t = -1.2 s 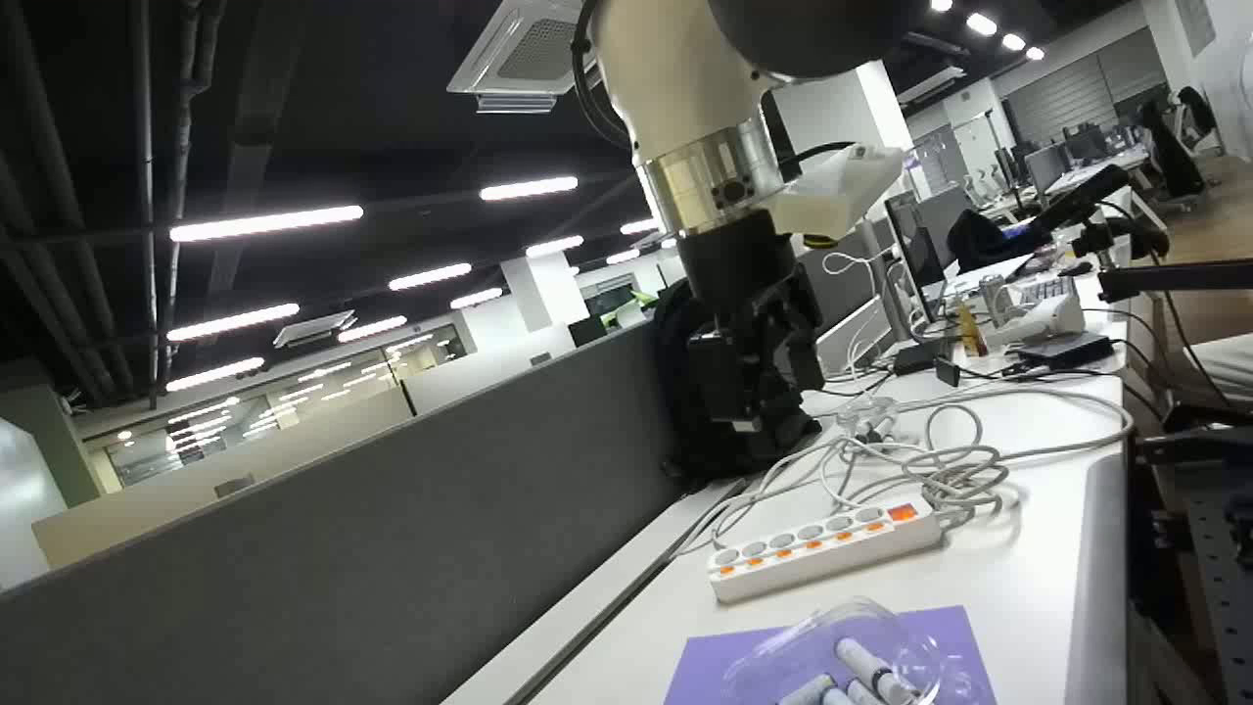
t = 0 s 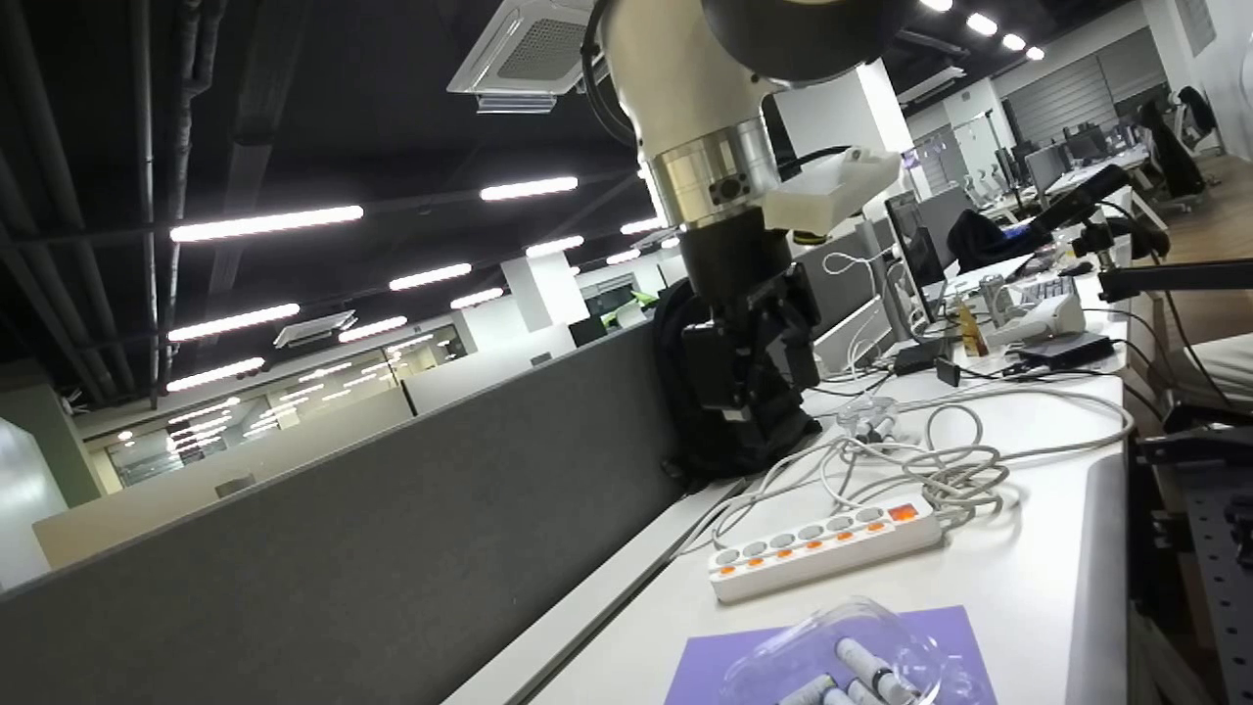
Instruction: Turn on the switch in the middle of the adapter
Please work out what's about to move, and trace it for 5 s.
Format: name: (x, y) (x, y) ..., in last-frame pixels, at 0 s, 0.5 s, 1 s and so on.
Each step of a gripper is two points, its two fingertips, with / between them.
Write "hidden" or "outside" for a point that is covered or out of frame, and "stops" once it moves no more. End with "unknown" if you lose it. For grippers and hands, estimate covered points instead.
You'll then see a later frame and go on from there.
black robot gripper: (740, 417)/(809, 386) (757, 388)/(823, 377) (758, 389)/(799, 382) (757, 392)/(773, 388) (752, 399)/(762, 397) (754, 427)/(764, 425) (757, 480)/(767, 478) (772, 519)/(782, 517) (789, 540)/(799, 538) (800, 544)/(810, 541) (804, 548)/(814, 544)

